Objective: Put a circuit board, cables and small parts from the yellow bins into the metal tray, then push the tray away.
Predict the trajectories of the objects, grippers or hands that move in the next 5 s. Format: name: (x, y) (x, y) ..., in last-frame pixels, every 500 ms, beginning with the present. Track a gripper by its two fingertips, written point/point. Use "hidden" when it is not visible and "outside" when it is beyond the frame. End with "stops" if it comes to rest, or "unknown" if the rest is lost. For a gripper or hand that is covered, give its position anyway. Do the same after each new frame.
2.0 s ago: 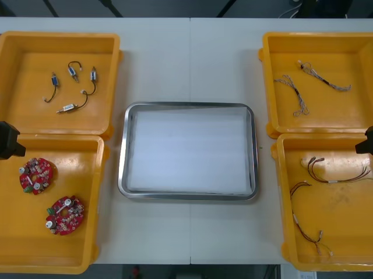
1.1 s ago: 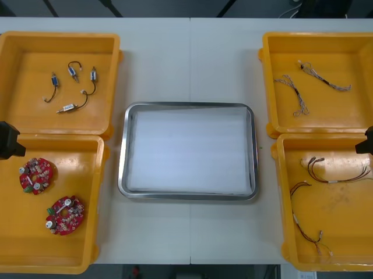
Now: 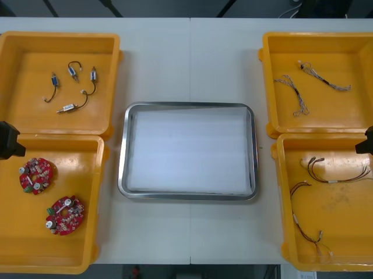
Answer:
robot's left gripper: (23, 153)/outside (23, 153)/outside (23, 153)/outside (23, 153)/outside (25, 161)/(1, 163) (30, 165)/(11, 159) (30, 175)/(13, 168) (32, 183)/(18, 173) (43, 193)/(30, 182) (47, 196)/(34, 185) (48, 194)/(36, 183)
robot's right gripper: (356, 150)/outside (356, 150)/outside (356, 150)/outside (356, 153)/outside (363, 165)/outside (367, 169)/outside (350, 173)/(352, 154) (338, 186)/(339, 168) (333, 192)/(333, 174) (333, 194)/(334, 176) (335, 186)/(335, 177)

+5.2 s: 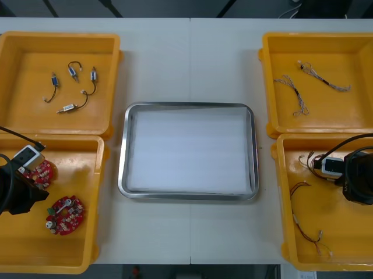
round red circuit board: (37, 175) (37, 176) (36, 175) (36, 175) (36, 173) (26, 170) (16, 167) (6, 164) (2, 148) (19, 149) (55, 145)
red, black and yellow cable: (336, 173) (336, 173) (342, 170) (360, 169) (371, 163) (366, 162) (361, 161) (356, 159) (340, 151) (336, 147) (336, 147)
robot's left gripper: (48, 195)/(36, 184) (50, 195)/(37, 184) (47, 194)/(36, 184) (46, 191)/(37, 183) (42, 187)/(39, 184) (42, 186)/(39, 183) (34, 189)/(30, 185) (10, 176)/(6, 173) (5, 162)/(1, 159) (26, 156)/(20, 155) (71, 149)/(65, 151)
robot's right gripper: (335, 182)/(335, 181) (335, 182)/(335, 181) (347, 176)/(347, 175) (361, 174)/(361, 173) outside (372, 170)/(372, 170) (366, 171)/(367, 171) (350, 162)/(350, 162) (334, 152)/(334, 152) (330, 148)/(331, 148) (330, 148)/(331, 148)

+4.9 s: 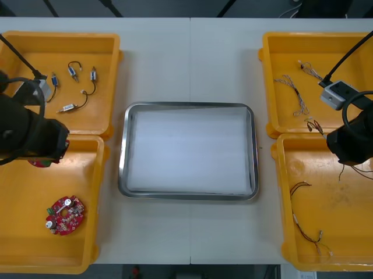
round red circuit board: (48, 146) (85, 141) hidden hidden hidden hidden hidden hidden (156, 170) stops
red, black and yellow cable: (336, 147) (336, 147) (336, 147) (336, 147) (336, 147) (336, 147) (336, 147) (336, 147) (335, 147) (325, 148) (288, 145)
robot's left gripper: (62, 151)/(56, 151) (101, 144)/(94, 145) (140, 155)/(134, 156) (157, 163)/(151, 164) (167, 171)/(161, 171) (170, 174)/(165, 175) (175, 168)/(158, 171) (177, 161)/(157, 164) (145, 144)/(122, 147) (84, 97)/(60, 101) (31, 66)/(8, 76)
robot's right gripper: (330, 148)/(331, 148) (330, 148)/(331, 148) (330, 148)/(331, 148) (330, 148)/(331, 148) (330, 148)/(331, 148) (330, 148)/(331, 148) (330, 148)/(331, 148) (330, 148)/(331, 148) (330, 148)/(331, 148) (323, 148)/(324, 147) (287, 147)/(287, 146)

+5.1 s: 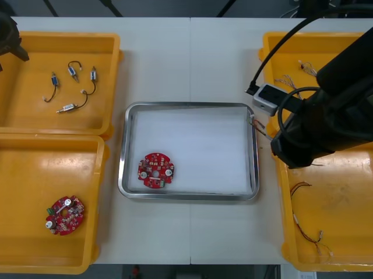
red, black and yellow cable: (281, 144) (255, 155) (230, 166) (214, 173) stops
small blue solenoid with black lead: (54, 86) (54, 86) (54, 86) (54, 86) (54, 86) (54, 86) (54, 86) (52, 86) (50, 86) (49, 83) (48, 72)
robot's left gripper: (25, 60)/(3, 70) (16, 46)/outside (51, 46)/(32, 52) (48, 57)/(29, 59) (56, 61)/(38, 63) (60, 70)/(42, 71) (65, 80)/(48, 82) (63, 81)/(46, 84) (58, 83)/(53, 84) (60, 83)/(55, 84) (47, 65)/(41, 65)
robot's right gripper: (276, 146)/(276, 146) (227, 155)/(227, 154) (221, 174)/(221, 173) (212, 183)/(211, 173) (215, 181)/(215, 162) (225, 149)/(233, 132) (265, 127)/(282, 118) (306, 113)/(326, 107) (328, 105)/(345, 98) (348, 99)/(363, 91) (347, 89)/(360, 80)

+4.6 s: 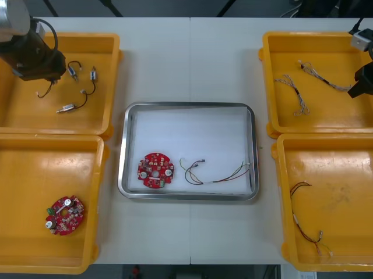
small blue solenoid with black lead: (48, 81) (48, 70) (61, 72) (95, 91) (127, 114) (149, 135) (154, 135) stops
robot's left gripper: (59, 79)/(54, 79) (50, 64)/(43, 64) (74, 65)/(68, 67) (93, 85)/(87, 87) (135, 101)/(129, 103) (153, 127)/(148, 130) (158, 128)/(152, 131) (163, 128)/(147, 135) (165, 125)/(148, 134) (138, 91)/(120, 105) (103, 67)/(89, 84)
robot's right gripper: (349, 96)/(364, 88) (346, 87)/(359, 78) (335, 80)/(349, 70) (328, 81)/(342, 72) (323, 86)/(337, 77) (318, 82)/(333, 74) (320, 82)/(334, 75) (318, 86)/(332, 81) (324, 85)/(325, 84) (322, 85)/(322, 85) (332, 81)/(332, 81)

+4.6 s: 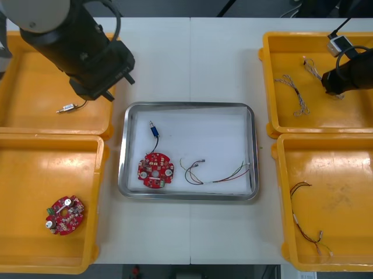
grey twisted cable bundle: (322, 80) (329, 74) (335, 68) (342, 62) (299, 69) (247, 92) (219, 117) (214, 125) (208, 132) (206, 135) (206, 135)
robot's left gripper: (130, 83)/(113, 98) (96, 66)/(83, 84) (59, 62)/(49, 80) (53, 57)/(46, 76) (51, 68)/(45, 85) (57, 83)/(55, 99) (71, 92)/(69, 108) (71, 97)/(70, 112) (75, 99)/(74, 114) (75, 103)/(75, 110) (75, 105)/(75, 109)
robot's right gripper: (322, 85)/(322, 84) (334, 81)/(334, 81) (346, 77)/(346, 77) (346, 64)/(346, 64) (307, 69)/(307, 68) (247, 91)/(248, 91) (218, 121)/(218, 120) (209, 135)/(210, 135) (211, 141)/(213, 125) (215, 138)/(216, 120) (242, 120)/(247, 103)

